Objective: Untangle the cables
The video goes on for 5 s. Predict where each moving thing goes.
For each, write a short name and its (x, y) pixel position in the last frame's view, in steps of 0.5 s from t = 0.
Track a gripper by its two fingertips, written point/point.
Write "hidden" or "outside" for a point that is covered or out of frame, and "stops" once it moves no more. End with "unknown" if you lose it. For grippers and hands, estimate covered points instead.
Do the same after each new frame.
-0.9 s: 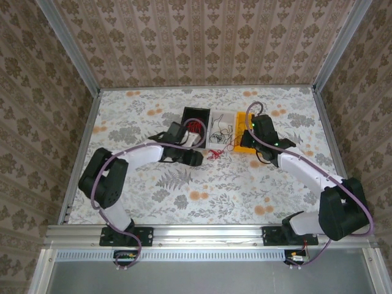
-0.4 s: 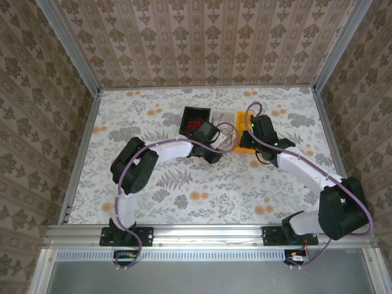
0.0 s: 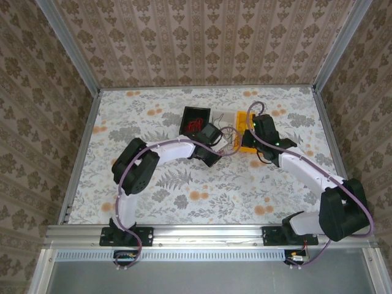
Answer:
bunched red cable: hidden (195, 154) (171, 134) (162, 134) (160, 134) (160, 134) (163, 134) (164, 134) (172, 129) (188, 117) (192, 119)
thin red cable: (232, 143) (236, 151) (230, 122) (207, 106) (196, 117) (196, 126) stops
robot's left gripper: (213, 159)/(213, 159) (192, 162)/(192, 162) (173, 139)/(173, 139) (163, 139)/(163, 139) (162, 140)/(162, 140) (162, 140)/(162, 140) (166, 142)/(167, 142) (166, 140)/(166, 140) (171, 134)/(171, 134) (186, 123)/(186, 123) (182, 115)/(193, 113)
robot's right gripper: (247, 135)/(247, 135) (265, 129)/(265, 129) (247, 114)/(247, 114) (219, 91)/(219, 91) (204, 108)/(204, 108) (208, 128)/(208, 128) (207, 124)/(207, 124) (200, 114)/(201, 114) (199, 112)/(210, 111) (224, 120)/(236, 119) (231, 118)/(243, 118)

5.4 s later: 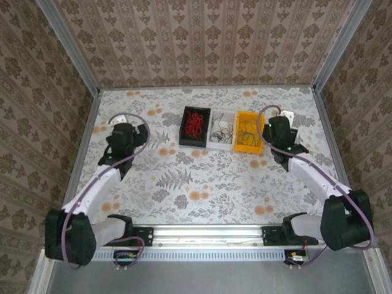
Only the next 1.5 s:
robot's left gripper: (118, 134)/(140, 127) (112, 149)/(134, 146) (113, 138)/(135, 136) (114, 143)/(136, 142)
robot's right gripper: (270, 127)/(287, 130) (267, 135)/(289, 137) (265, 136)/(286, 137) (263, 134)/(284, 135)

